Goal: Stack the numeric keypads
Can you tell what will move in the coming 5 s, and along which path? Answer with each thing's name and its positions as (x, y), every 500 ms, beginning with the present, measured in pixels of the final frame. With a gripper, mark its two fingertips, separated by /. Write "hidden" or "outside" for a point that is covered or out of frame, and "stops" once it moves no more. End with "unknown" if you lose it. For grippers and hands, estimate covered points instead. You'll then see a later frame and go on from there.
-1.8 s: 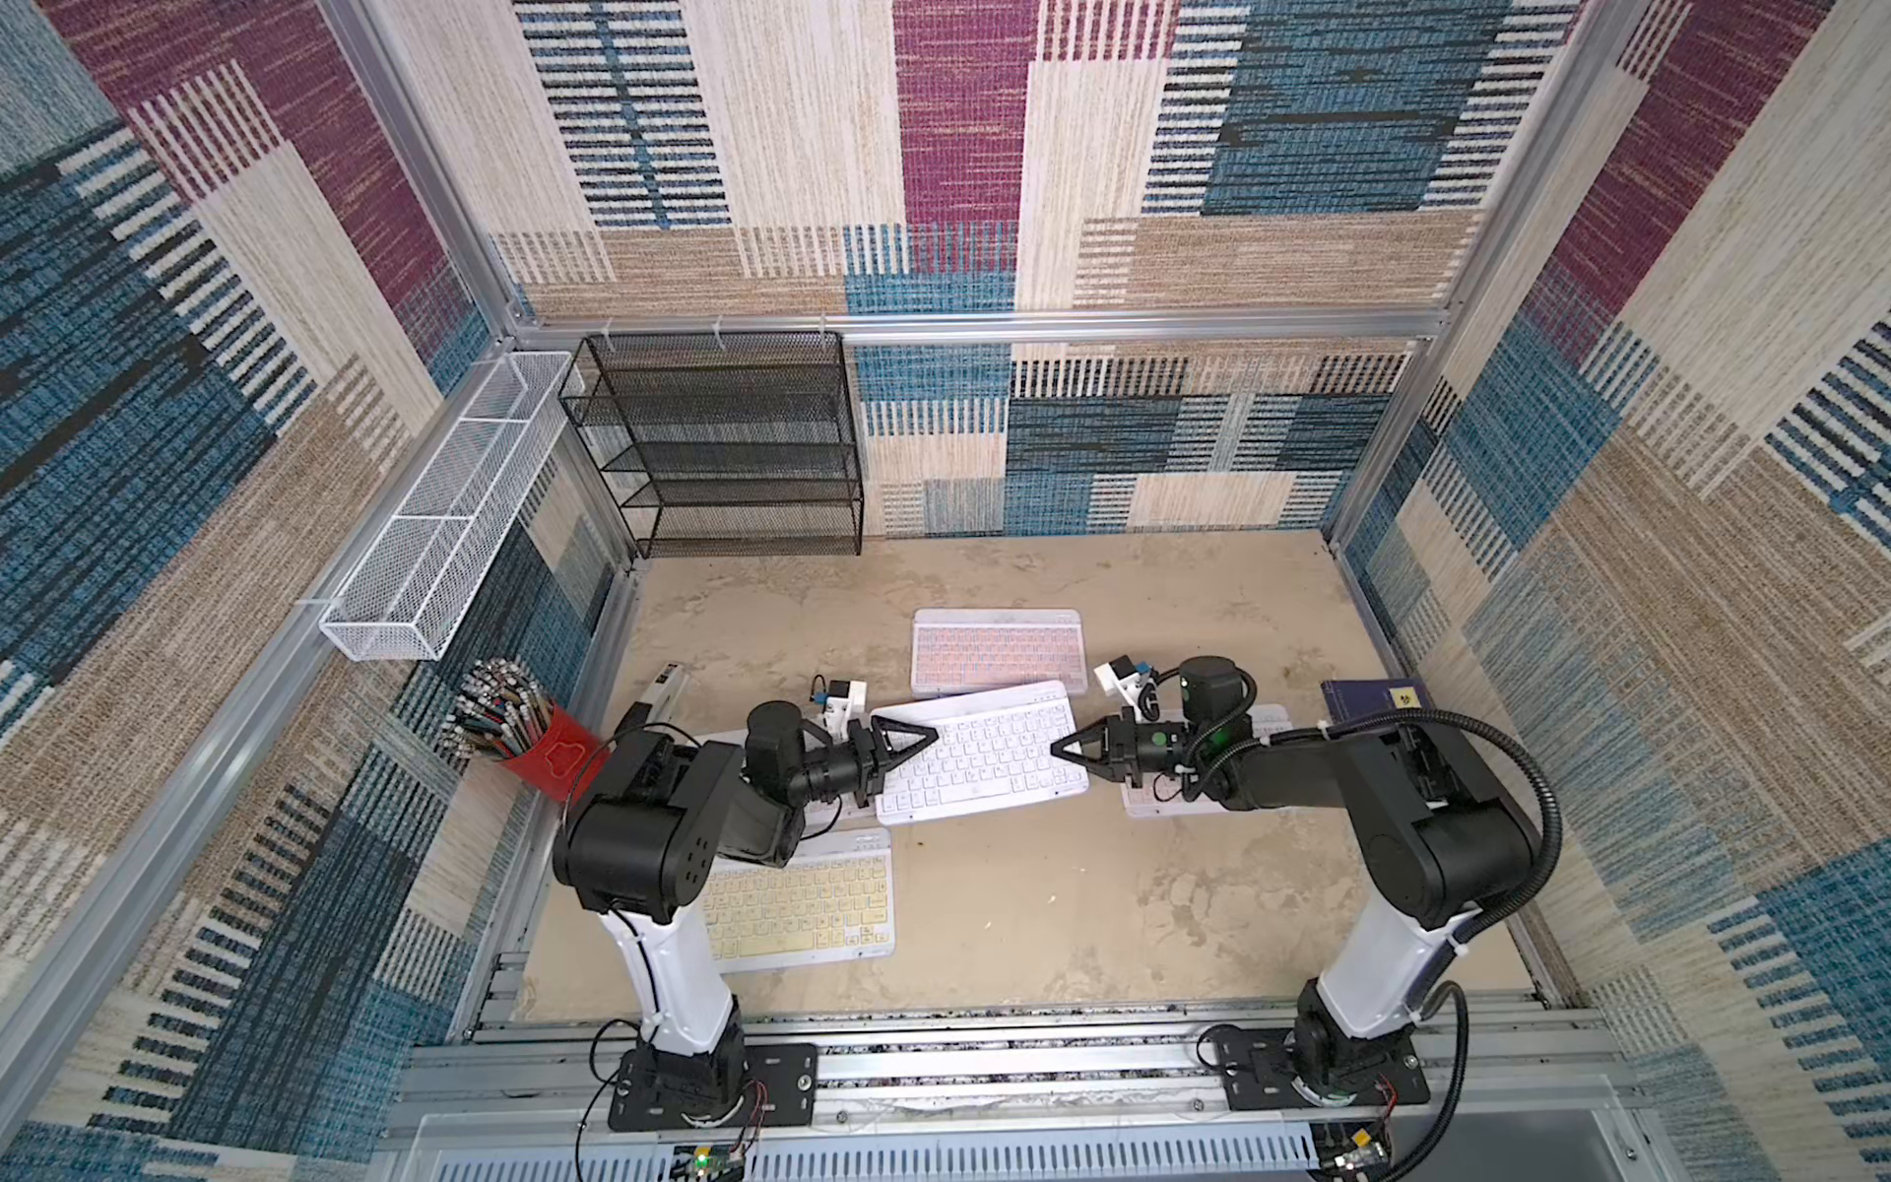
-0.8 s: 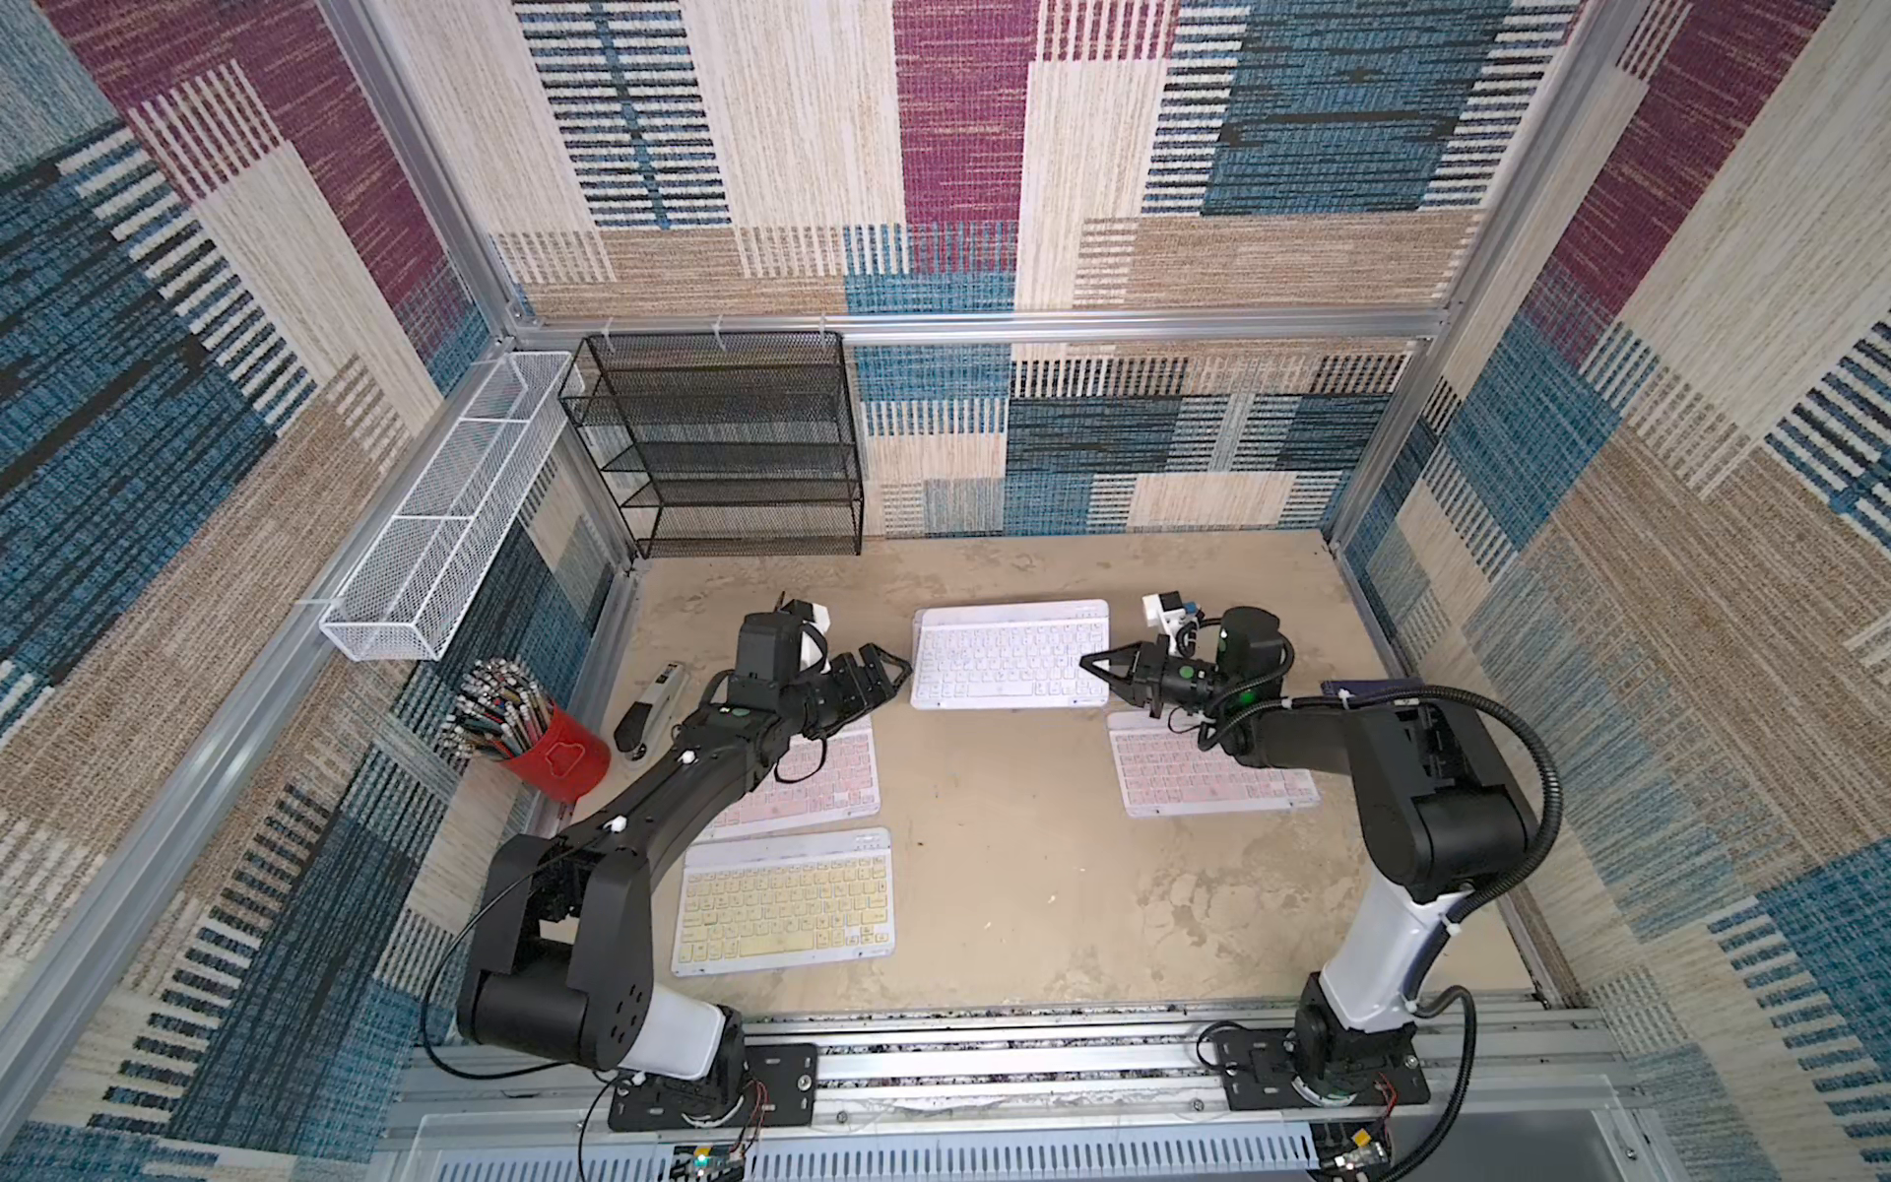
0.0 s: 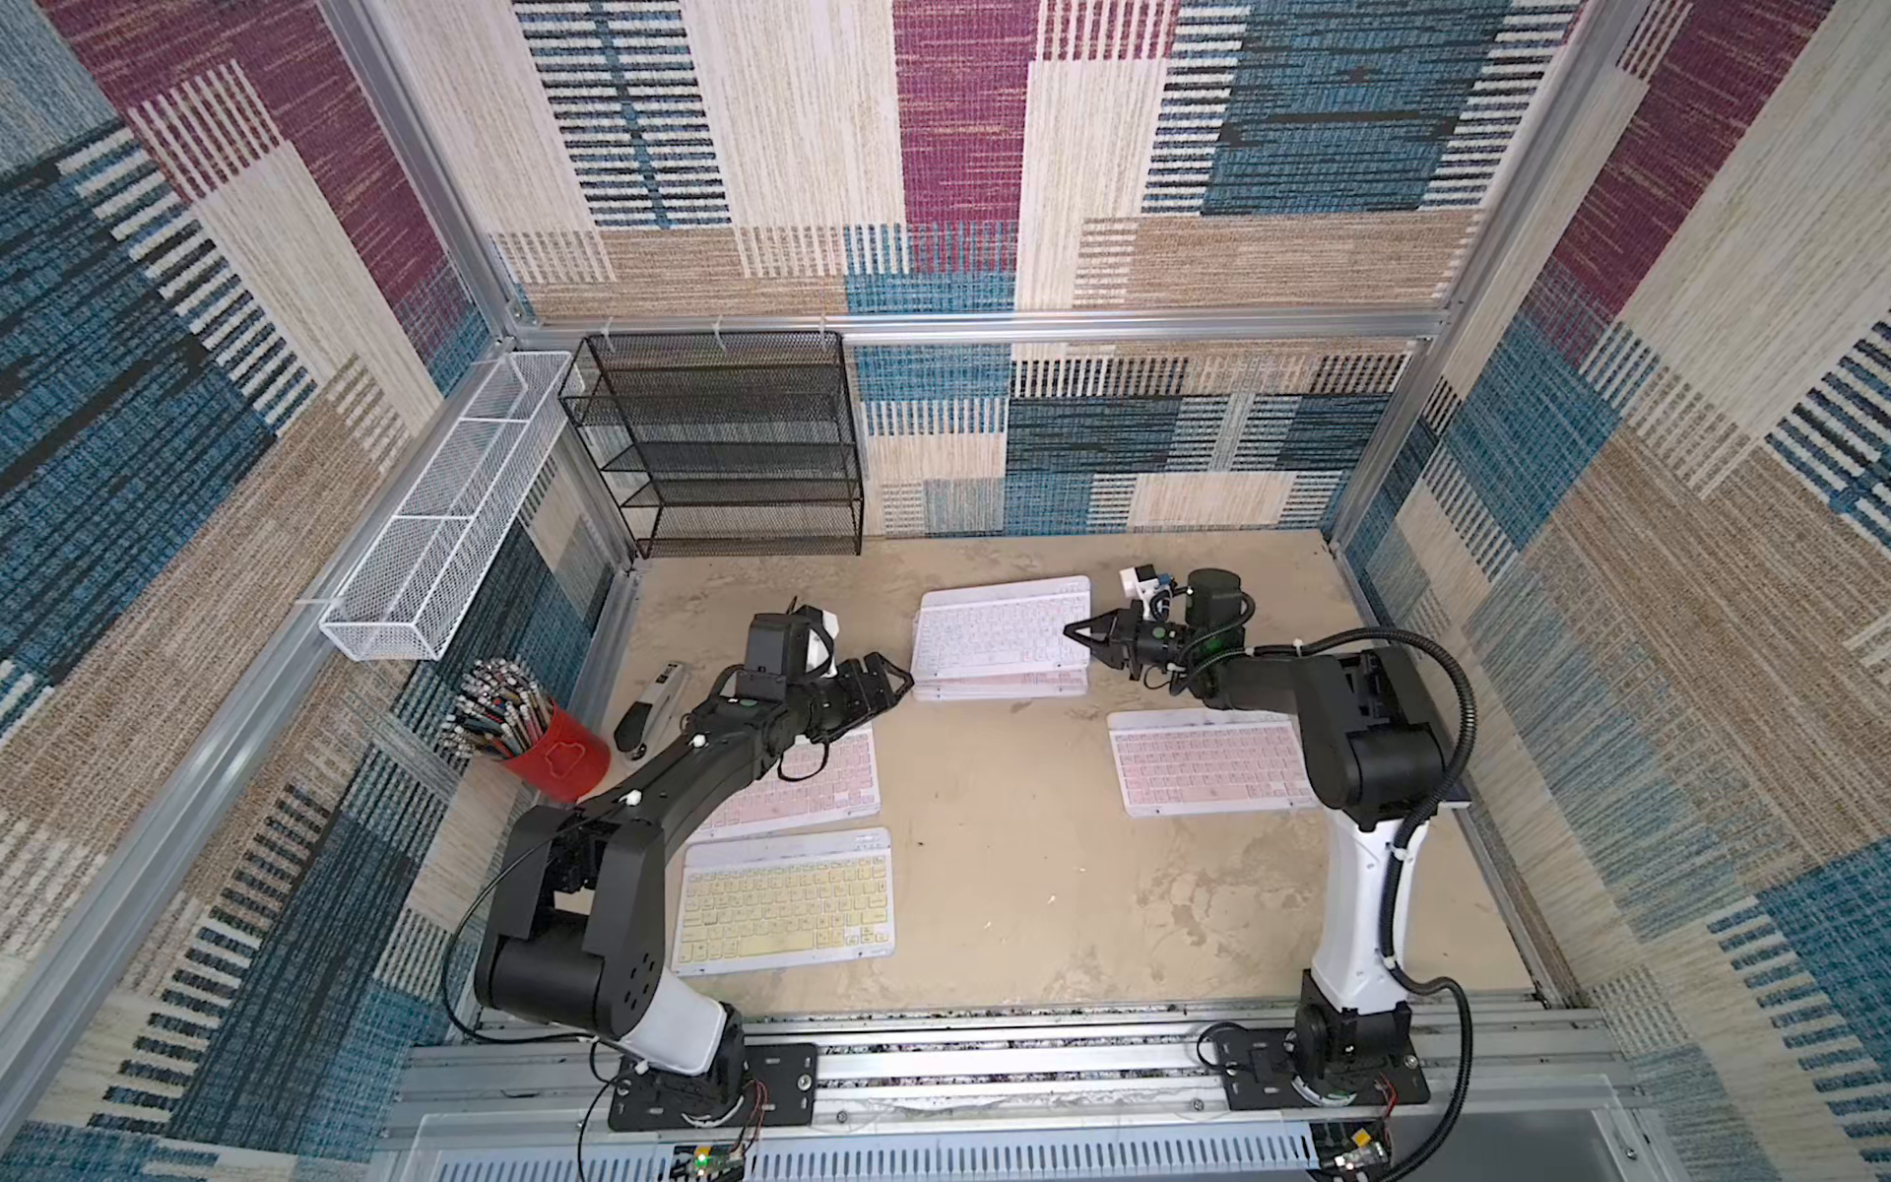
yellow keyboard: (786, 901) (786, 901) (786, 901) (786, 901) (786, 901) (786, 901) (786, 901) (786, 901) (799, 901) (829, 901) (859, 903)
robot's left gripper: (868, 704)/(911, 680) (873, 708)/(914, 684) (875, 712)/(915, 689) (859, 722)/(911, 694) (736, 804)/(807, 762) (670, 908)/(736, 842) (681, 924)/(729, 850) (675, 907)/(725, 837) (690, 903)/(739, 836) (724, 902)/(769, 838) (765, 899)/(812, 841)
robot's right gripper: (1067, 628)/(1068, 629) (1065, 632)/(1066, 634) (1067, 640)/(1076, 654) (1075, 626)/(1102, 653) (1011, 678)/(1053, 693) (983, 723)/(1030, 729) (979, 724)/(1023, 729) (978, 728)/(1021, 732) (975, 748)/(1017, 751) (980, 821)/(1016, 829) (980, 876)/(1014, 889)

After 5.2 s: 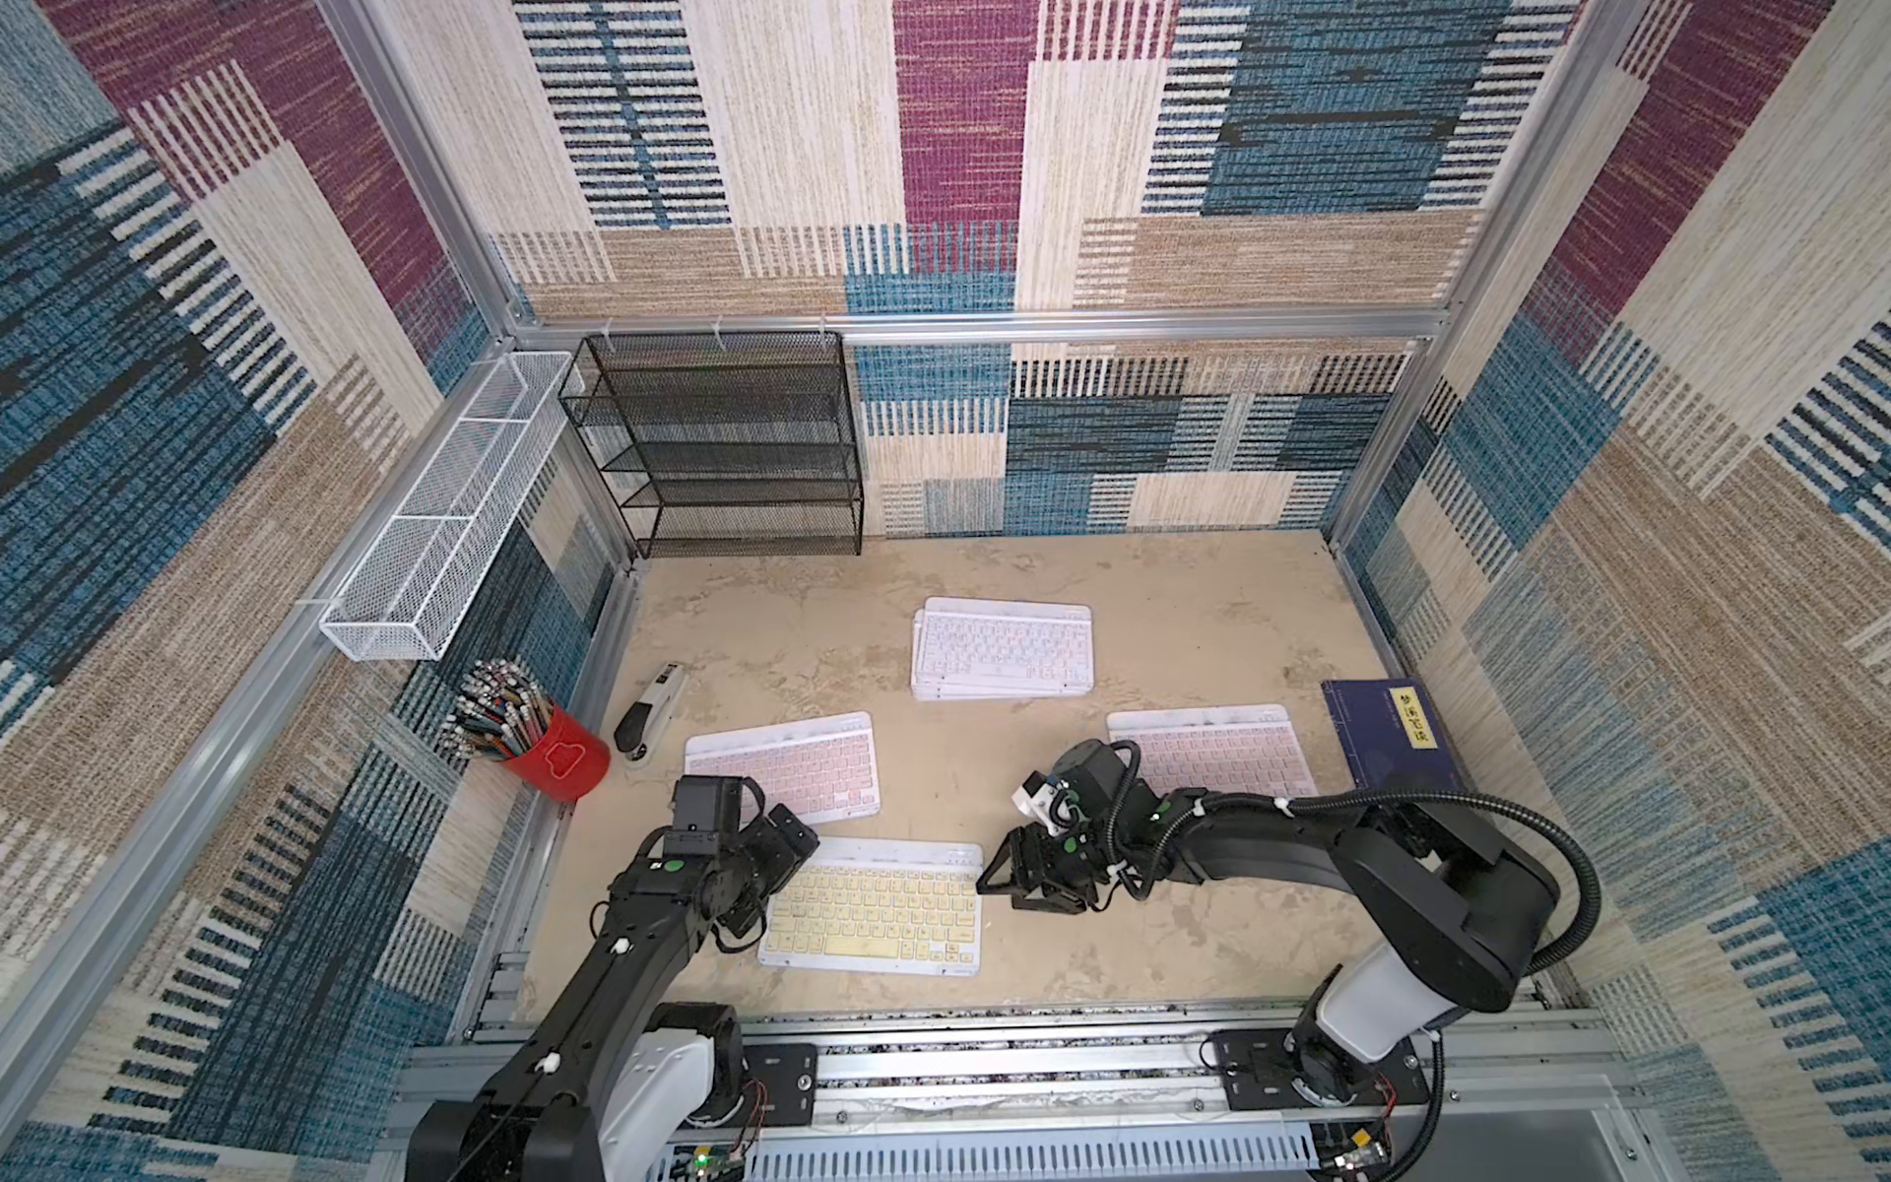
yellow keyboard: (872, 904) (882, 891) (917, 877) stops
robot's left gripper: (767, 899)/(814, 841) (781, 886)/(830, 834) (809, 881)/(857, 836) (778, 901)/(844, 854) (789, 889)/(858, 851) (800, 887)/(869, 853) (814, 879)/(884, 852) (820, 875)/(893, 854) (822, 880)/(894, 860) (847, 877)/(914, 859) (799, 878)/(874, 859)
robot's right gripper: (978, 889)/(1012, 904) (961, 875)/(993, 893) (988, 798)/(1023, 812) (1022, 762)/(1058, 768) (1007, 819)/(1056, 825) (988, 856)/(1044, 866) (976, 868)/(1033, 877) (974, 873)/(1030, 881) (984, 864)/(1028, 874) (996, 855)/(1030, 867) (1007, 833)/(1051, 843)

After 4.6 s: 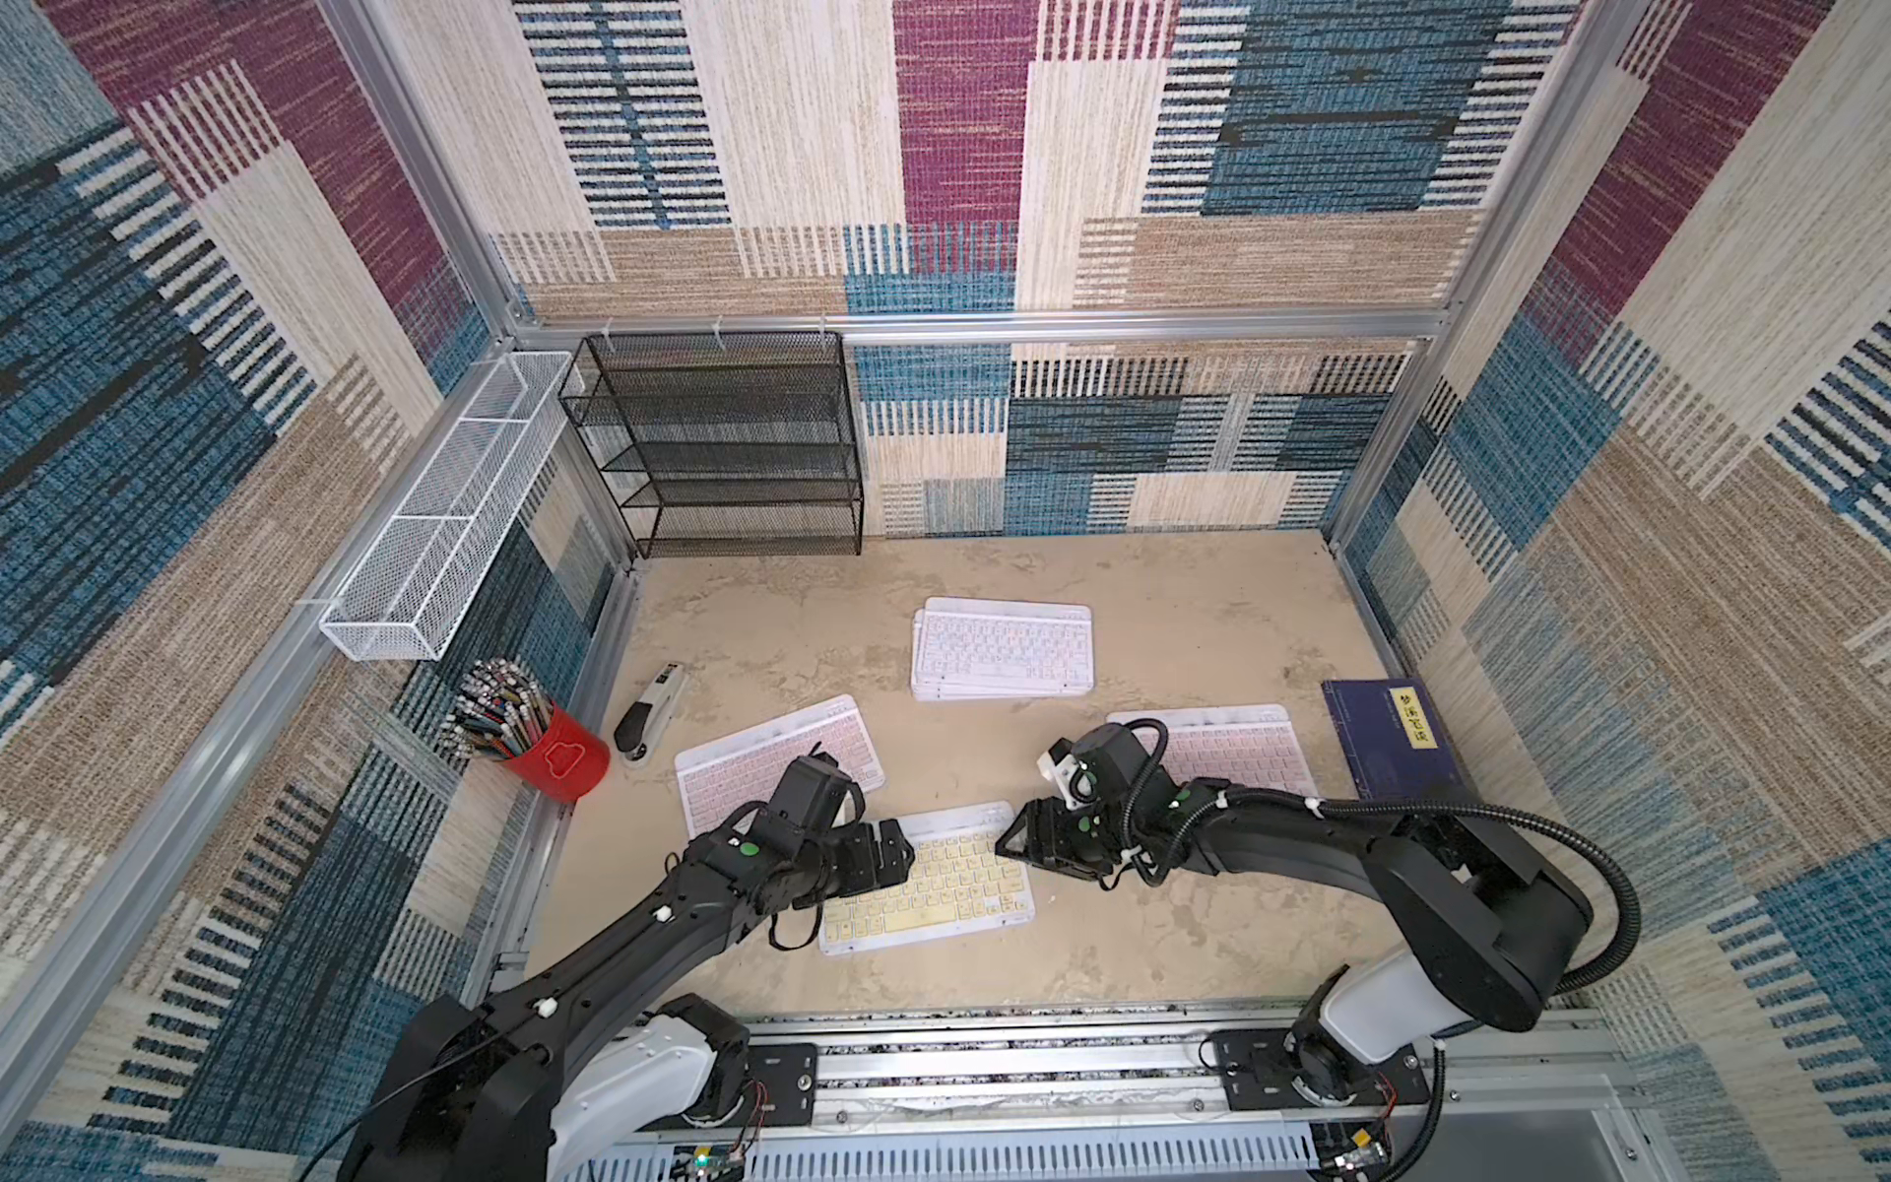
yellow keyboard: (925, 875) (925, 875) (925, 875) (924, 877) (922, 881) (931, 879) (938, 879) (940, 878) (941, 868) (942, 857) (957, 848)
robot's left gripper: (841, 872)/(909, 853) (798, 883)/(873, 864) (813, 881)/(886, 863) (821, 869)/(892, 851) (821, 862)/(891, 844) (834, 857)/(902, 839) (840, 855)/(906, 838) (841, 856)/(906, 838) (845, 851)/(908, 833) (846, 845)/(908, 827) (861, 845)/(921, 828)
robot's right gripper: (997, 847)/(1032, 859) (1005, 836)/(1049, 845) (990, 842)/(1035, 850) (993, 845)/(1028, 856) (1003, 856)/(1025, 874) (1016, 801)/(1045, 819) (1031, 854)/(1067, 871) (1024, 906)/(1055, 930) (1022, 886)/(1046, 915) (1018, 825)/(1046, 849) (1027, 792)/(1067, 810)

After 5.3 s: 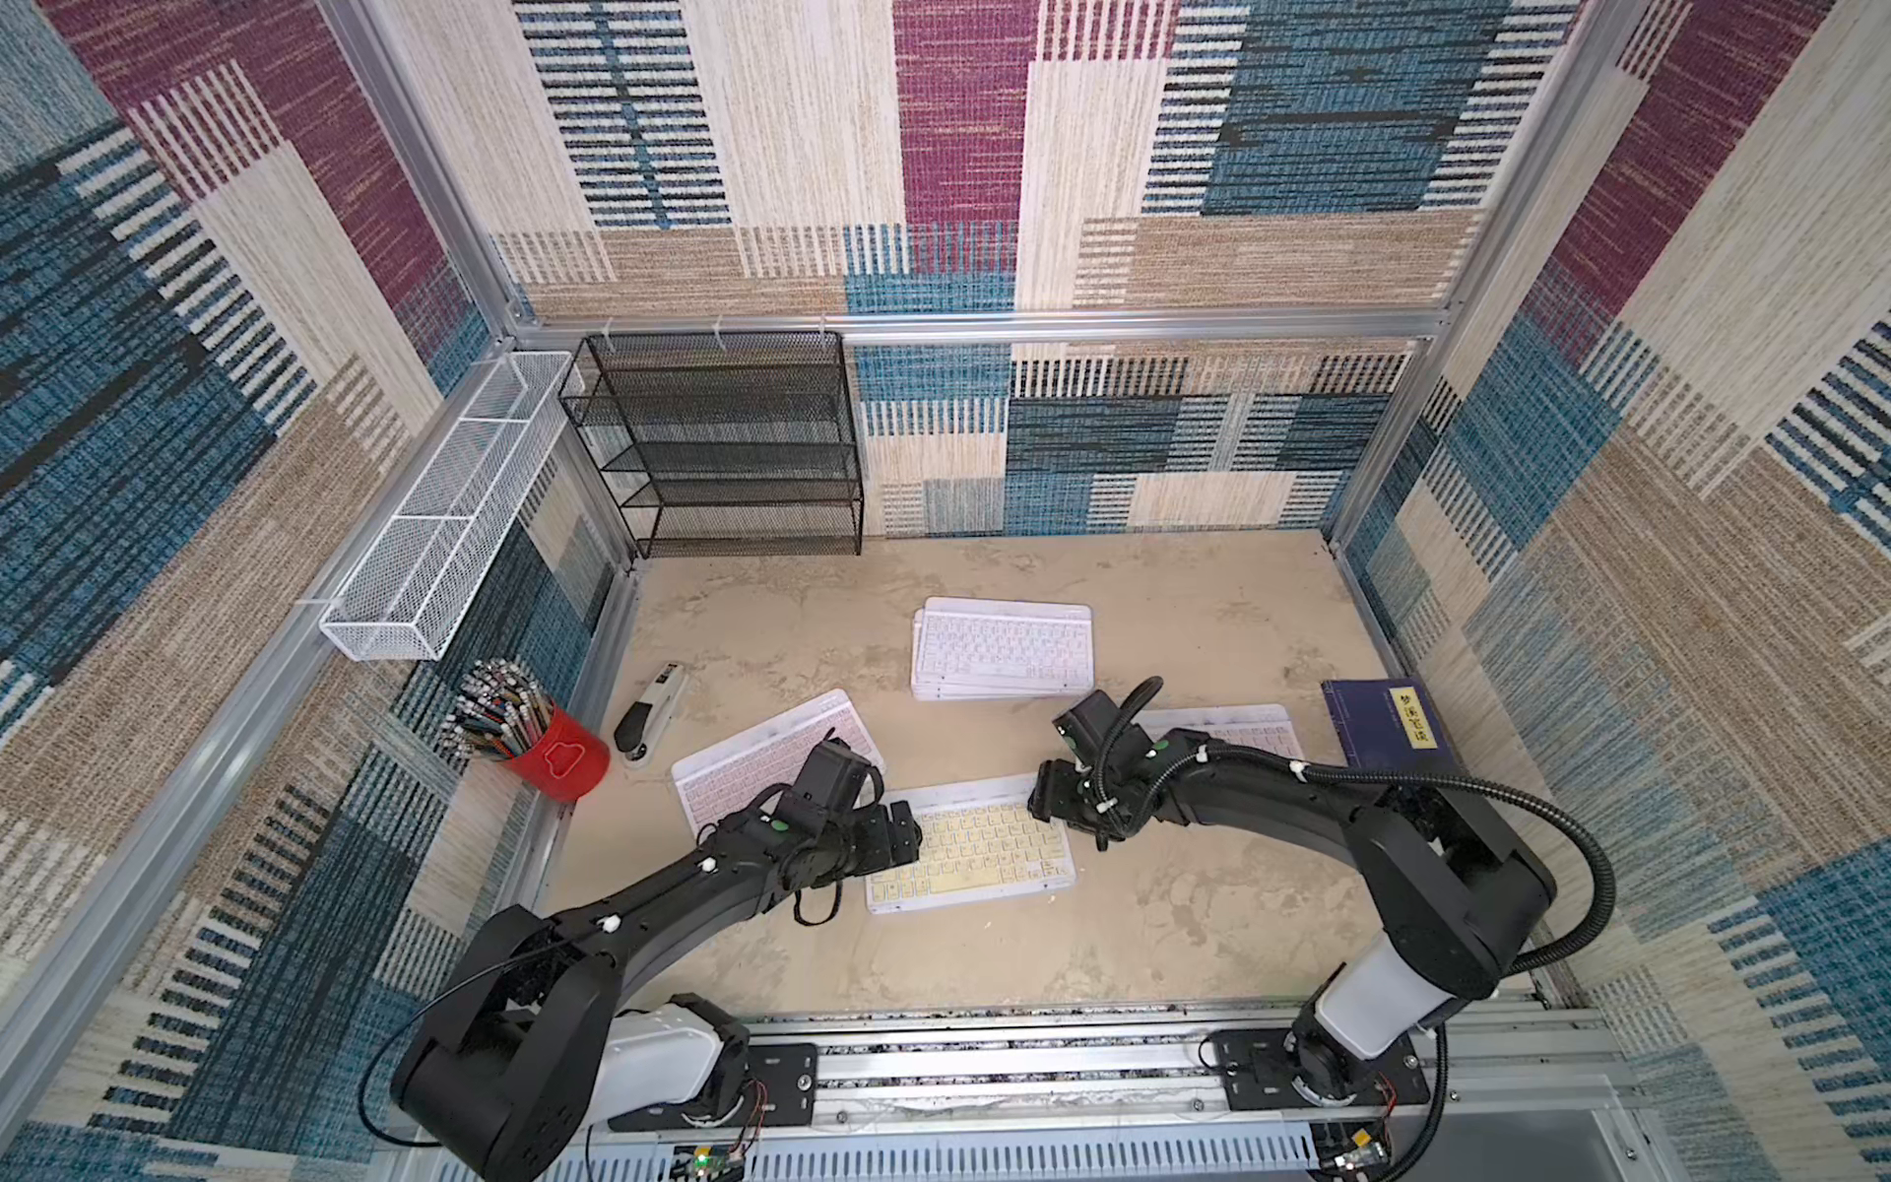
robot's left gripper: (853, 859)/(917, 840) (860, 861)/(927, 848) (867, 860)/(934, 847) (875, 859)/(936, 839) (815, 895)/(889, 870) (836, 907)/(908, 880) (861, 880)/(930, 855) (866, 865)/(931, 841) stops
robot's right gripper: (1033, 803)/(1079, 817) (1021, 795)/(1068, 803) (1012, 797)/(1056, 805) (1005, 809)/(1042, 820) (1013, 807)/(1052, 817) stops

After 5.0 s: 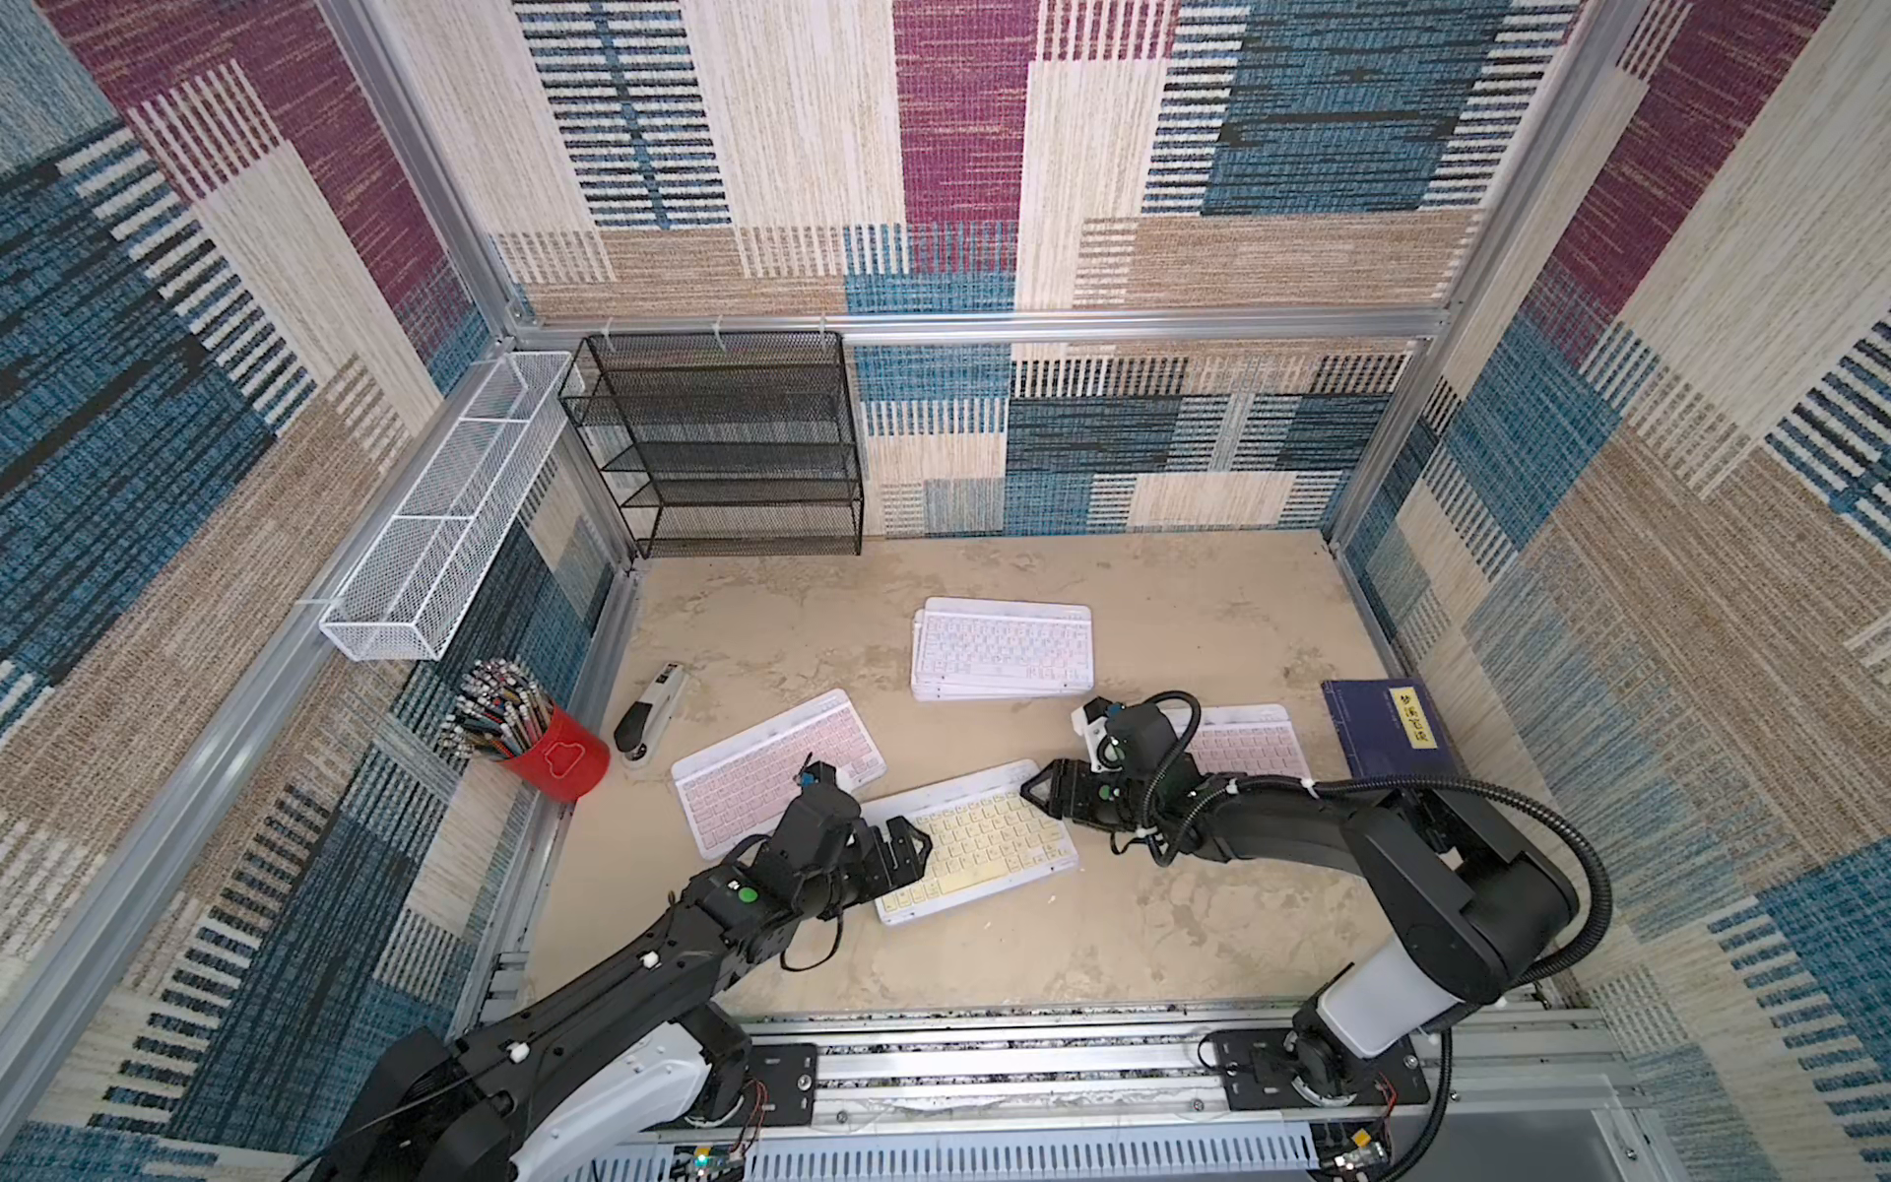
yellow keyboard: (969, 842) (966, 830) (949, 798) (941, 811) (937, 827) (930, 830) (928, 824) (938, 823) (942, 822) (961, 784) (983, 673)
robot's left gripper: (872, 867)/(932, 841) (875, 859)/(934, 833) (936, 789)/(984, 772) (904, 797)/(956, 785) (887, 822)/(920, 812) (879, 826)/(910, 814) (873, 821)/(897, 804) (882, 824)/(902, 806) (880, 839)/(901, 817) (883, 804)/(904, 781) (913, 704)/(933, 684)
robot's right gripper: (1021, 798)/(1053, 808) (1016, 787)/(1048, 796) (1003, 814)/(1031, 825) (999, 821)/(1027, 832) (998, 822)/(1025, 833) (1014, 817)/(1041, 830) (1010, 833)/(1027, 846) (1013, 834)/(1023, 849) (1018, 823)/(1019, 825) (1044, 786)/(1044, 787) (1057, 673)/(1057, 675)

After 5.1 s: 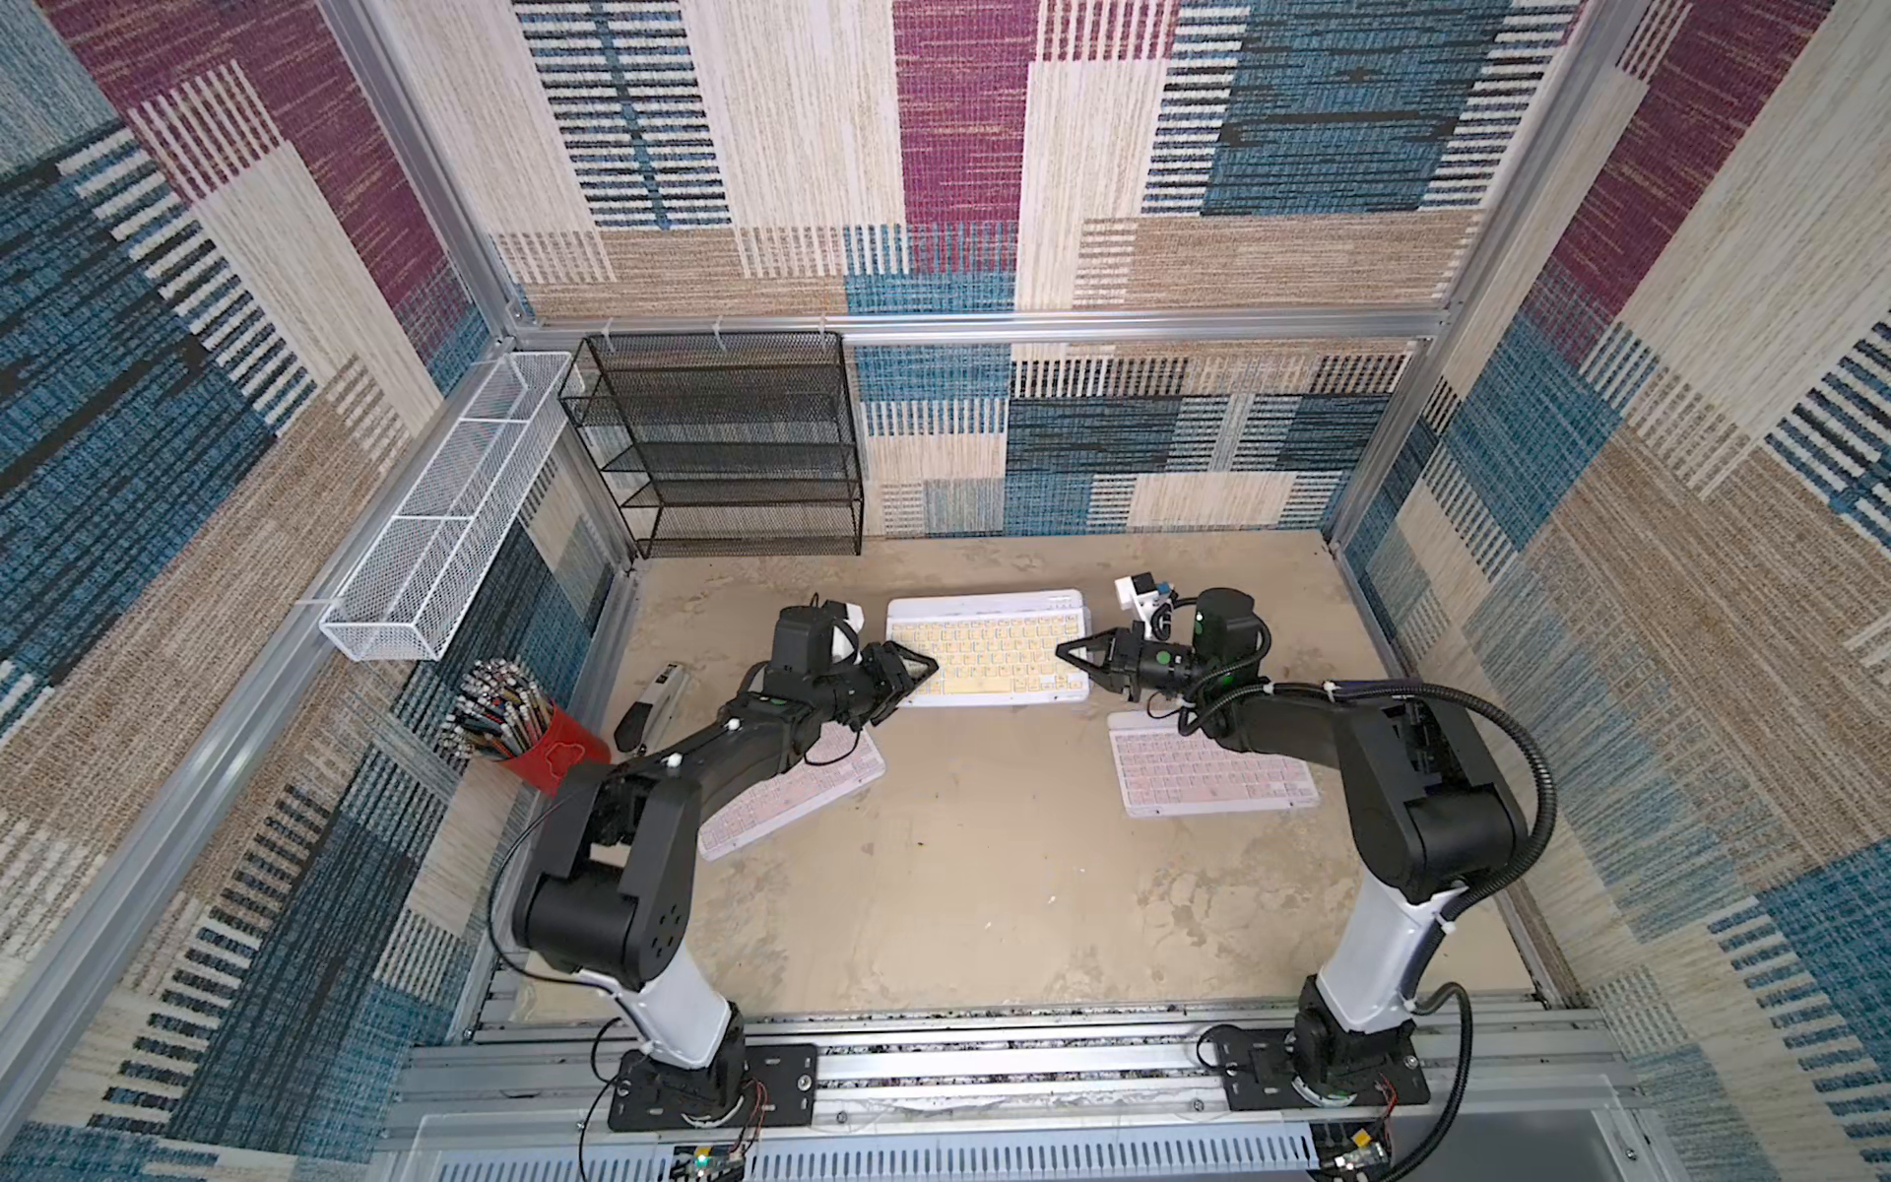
pink keyboard: (1211, 759) (1211, 759) (1211, 759) (1211, 759) (1211, 759) (1211, 759) (1211, 759) (1211, 759) (1183, 765) (1123, 773) (1114, 777)
robot's left gripper: (919, 683)/(938, 663) (934, 644)/(957, 624) (914, 644)/(940, 624) (913, 643)/(939, 624) (900, 642)/(940, 615) (904, 670)/(963, 645) (956, 713)/(1018, 696) (996, 740)/(1060, 729) (996, 750)/(1060, 745) (990, 755)/(1053, 752) (991, 738)/(1057, 740)
robot's right gripper: (1056, 649)/(1057, 651) (1065, 623)/(1066, 625) (1070, 634)/(1070, 636) (1068, 635)/(1069, 637) (1077, 621)/(1098, 645) (1170, 616)/(1234, 644) (1256, 686)/(1320, 725) (1249, 698)/(1311, 734) (1215, 706)/(1272, 732) (1162, 752)/(1214, 775) (1190, 769)/(1247, 802)

